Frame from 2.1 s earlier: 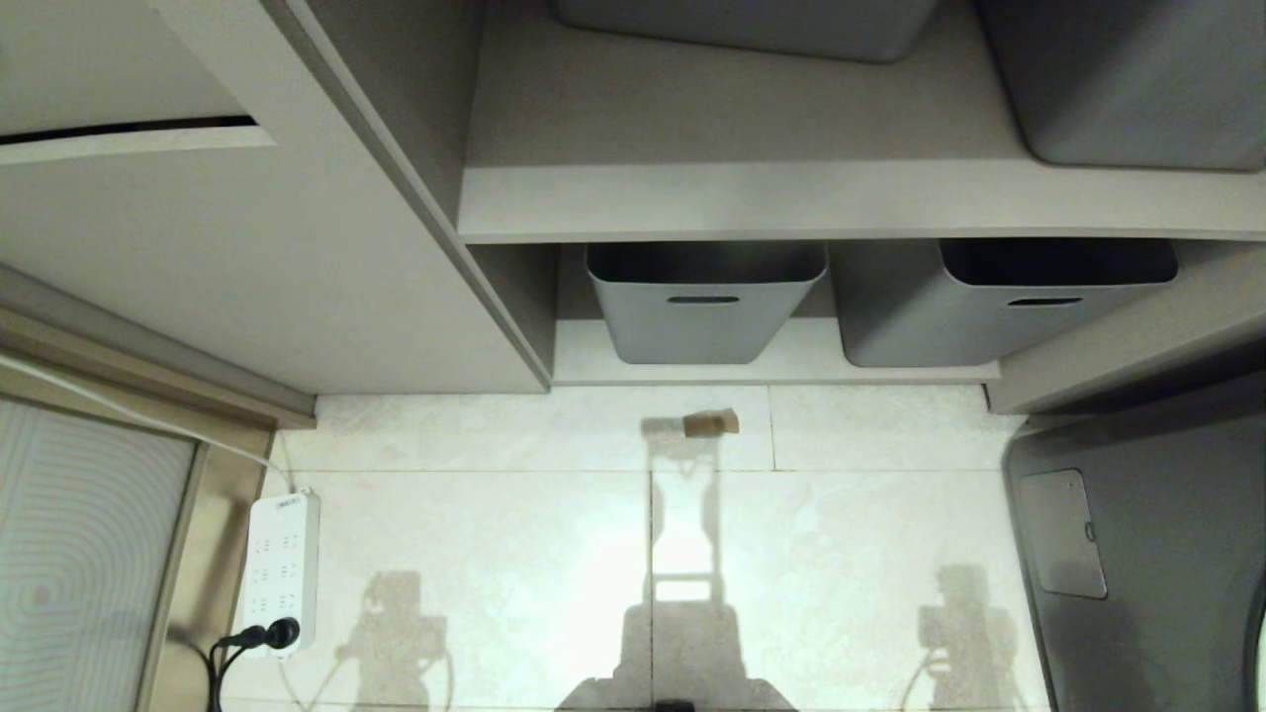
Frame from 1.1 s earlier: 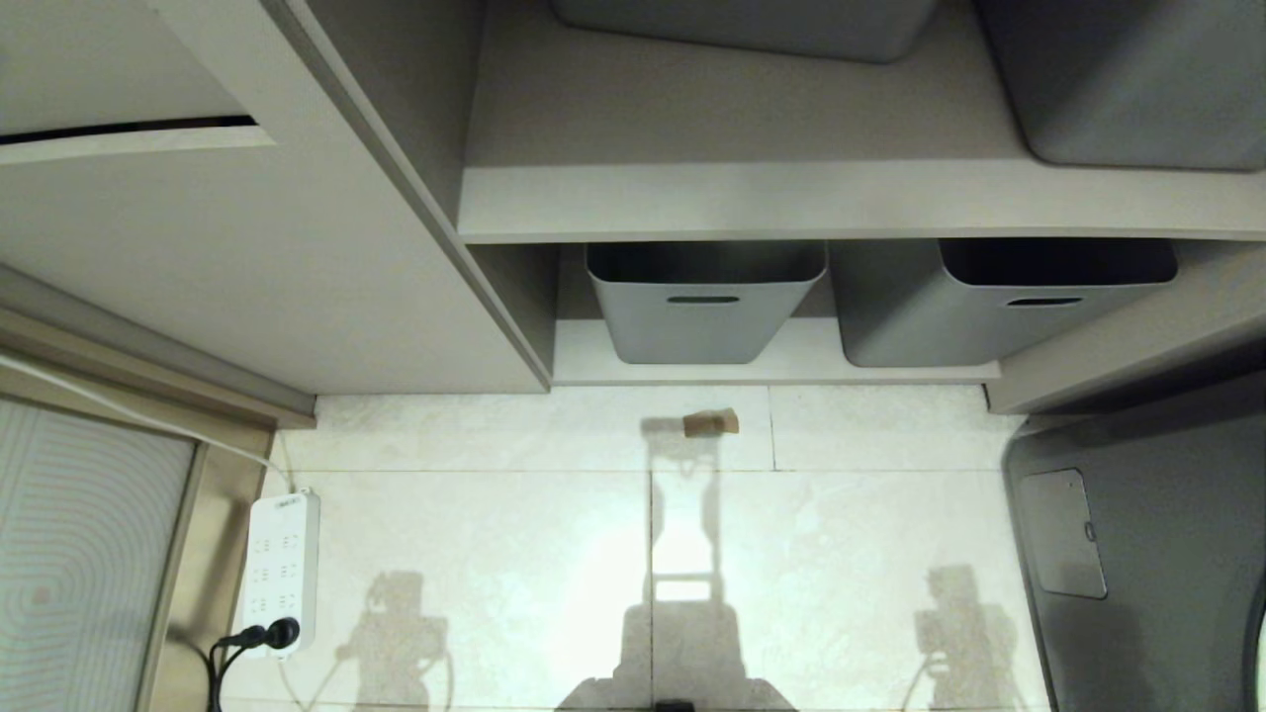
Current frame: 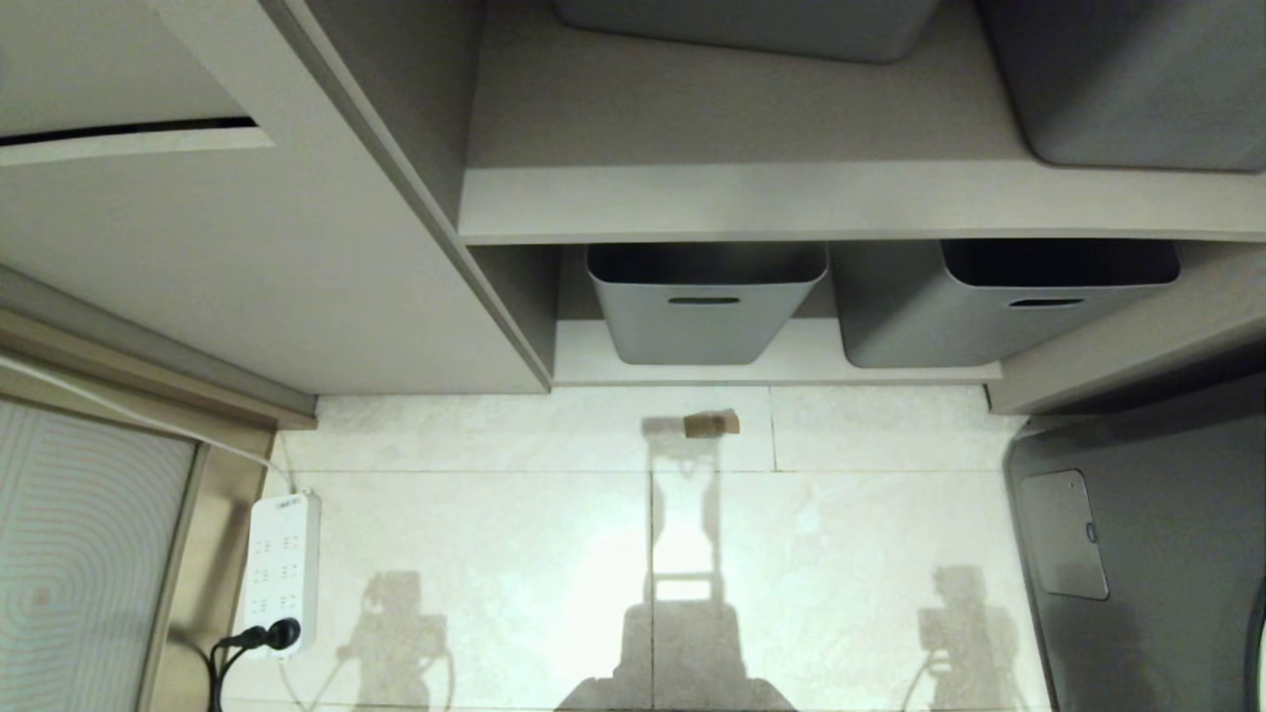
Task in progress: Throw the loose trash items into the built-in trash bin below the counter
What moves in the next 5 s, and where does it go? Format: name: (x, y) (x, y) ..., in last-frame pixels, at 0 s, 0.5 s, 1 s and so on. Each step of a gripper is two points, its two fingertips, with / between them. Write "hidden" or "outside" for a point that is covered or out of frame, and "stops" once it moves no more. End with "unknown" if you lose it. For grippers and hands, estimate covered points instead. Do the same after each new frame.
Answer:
brown cardboard scrap: (710, 423) (820, 447) (872, 471) stops
robot's right gripper: outside outside outside outside (1177, 678)/(1181, 678) (1048, 583)/(1051, 584) (960, 556)/(962, 558) (922, 516)/(924, 518) (925, 499)/(926, 501) (917, 479)/(922, 510) (904, 464)/(905, 518)

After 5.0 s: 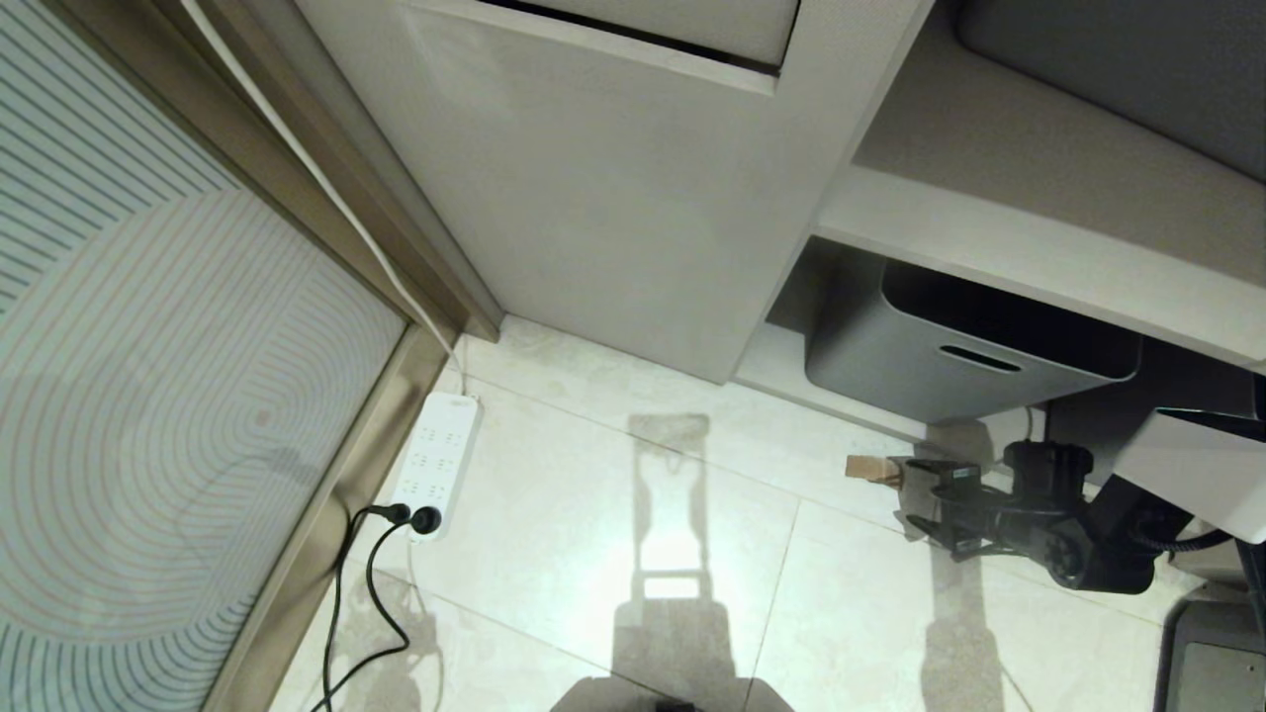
robot's right gripper: (904, 464)/(905, 518) (905, 448)/(897, 509) (897, 455)/(887, 519) (885, 446)/(874, 510) (876, 443)/(866, 505) (869, 439)/(859, 500) (876, 437)/(865, 498) (882, 442)/(872, 503) (881, 452)/(873, 515) (877, 455)/(869, 514) (867, 484)/(866, 490)

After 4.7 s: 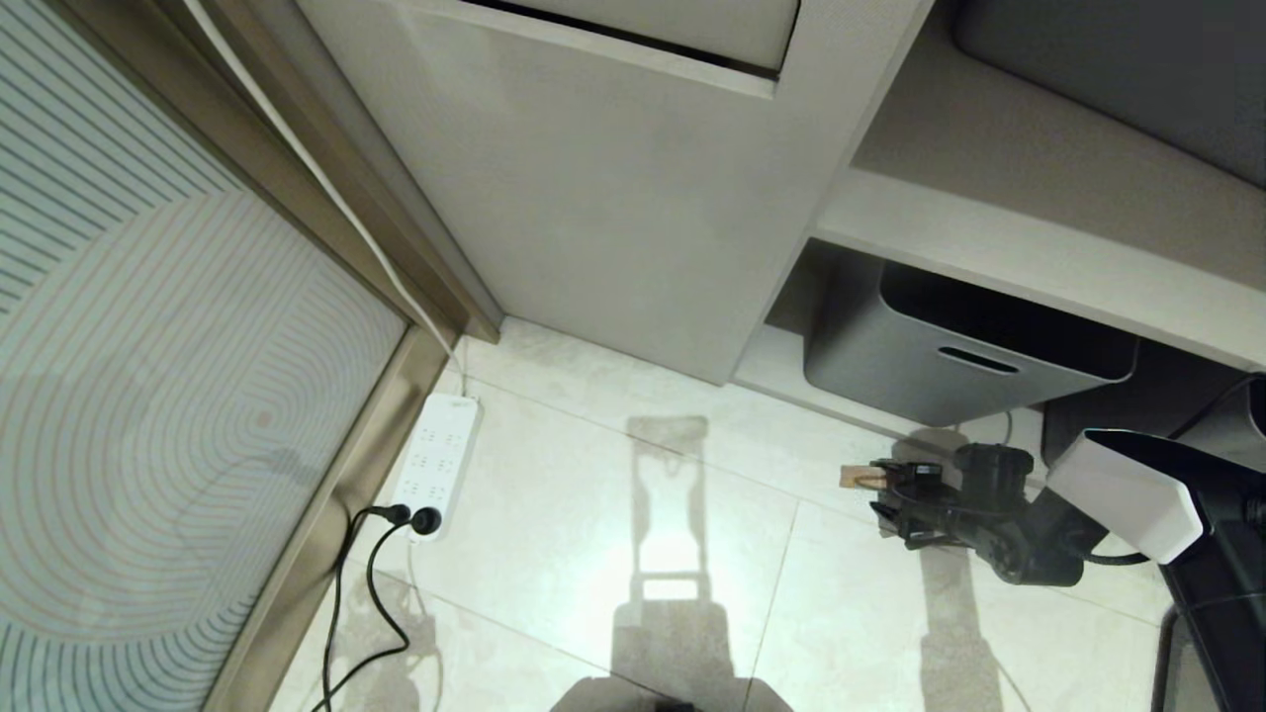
brown cardboard scrap: (868, 479) (898, 495) (928, 512) (1032, 526) (1147, 540) (1164, 633) hidden hidden hidden hidden hidden
robot's right gripper: (872, 467)/(867, 506) (869, 485)/(869, 487) (914, 489)/(914, 492) (1003, 502)/(1004, 505) (1087, 532)/(1090, 534) (1116, 645)/(1121, 645) outside outside outside outside outside

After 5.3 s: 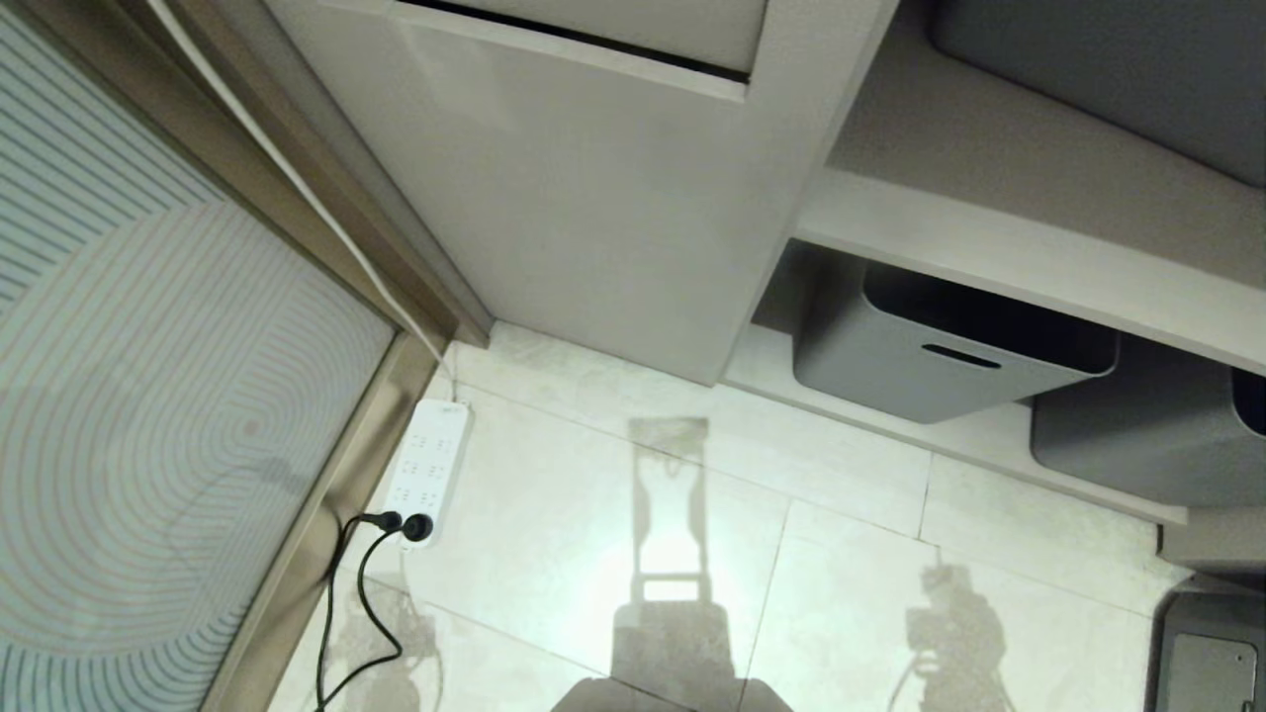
robot's right gripper: outside outside outside outside outside outside outside outside outside outside (1169, 499)/(1171, 496)

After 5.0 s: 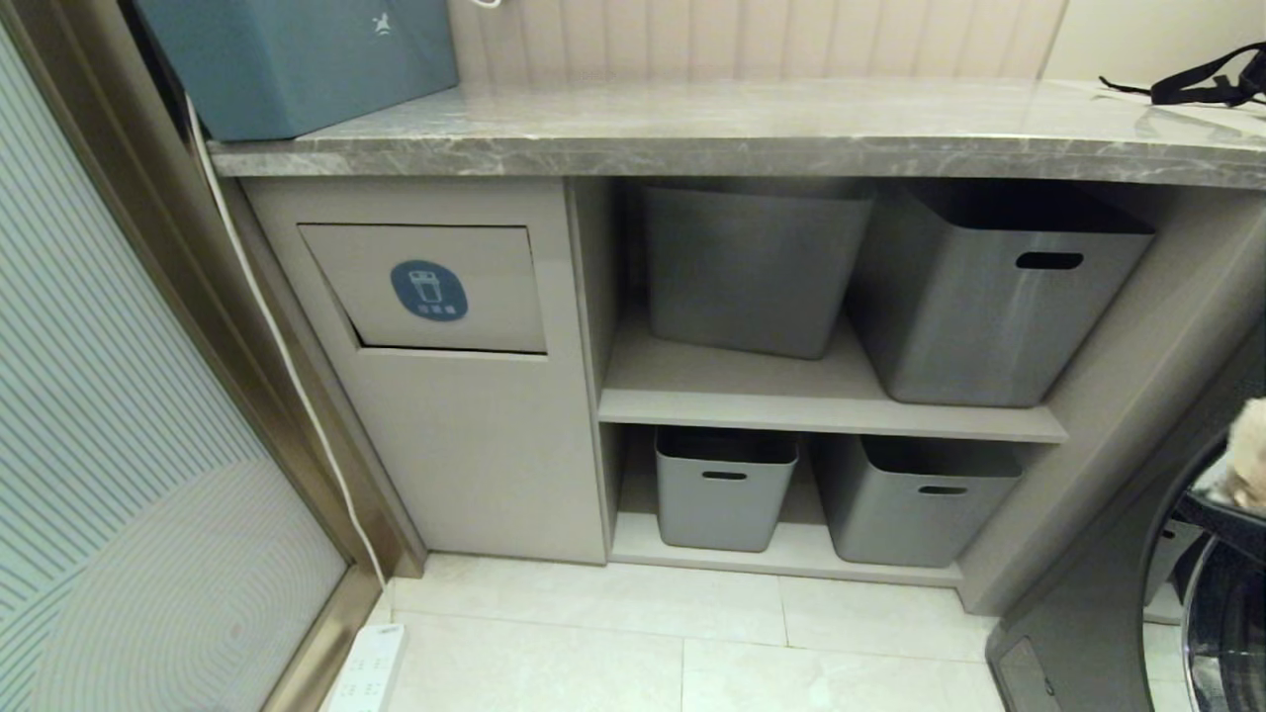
brown cardboard scrap: (1250, 471) (829, 405) (666, 439) (612, 500) (586, 517) (560, 534) (545, 530) (538, 508) (450, 374) (346, 352) (271, 357)
robot's left gripper: outside (299, 497)/(304, 520) (499, 439)/(530, 481) (534, 451)/(578, 507) (576, 477)/(632, 562) (597, 497)/(630, 546) (614, 526)/(616, 529) (602, 478)/(604, 480) (489, 309)/(491, 309) (350, 340)/(352, 340) (293, 343)/(296, 343)
robot's right gripper: (1169, 499)/(1171, 496) (751, 427)/(752, 426) (609, 476)/(611, 474) (528, 580)/(531, 575) (492, 605)/(496, 600) (463, 630)/(467, 624) (454, 632)/(479, 599) (493, 673)/(553, 599) (779, 457)/(781, 457) (1121, 553)/(1125, 552) outside

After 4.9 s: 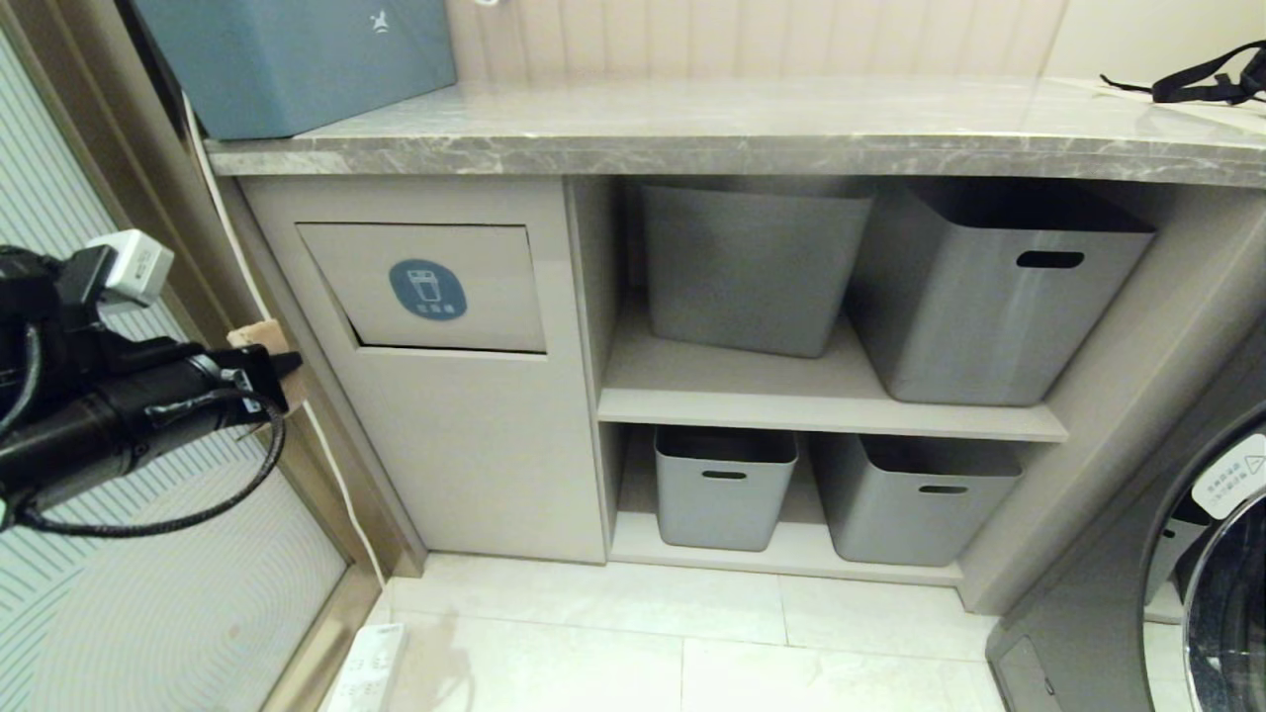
brown cardboard scrap: (267, 368) (294, 376) (297, 423) (162, 525) (113, 578) (93, 612) (101, 621) (112, 617) (162, 574) (255, 487) (318, 421)
robot's left gripper: (293, 351)/(296, 350) (345, 334)/(347, 334) (322, 405)/(324, 405) (198, 476)/(201, 477) (143, 581)/(147, 581) (141, 570)/(145, 571) (149, 580)/(153, 580) (152, 584)/(156, 584) (209, 526)/(212, 526) (299, 439)/(301, 439) (337, 411)/(339, 411)

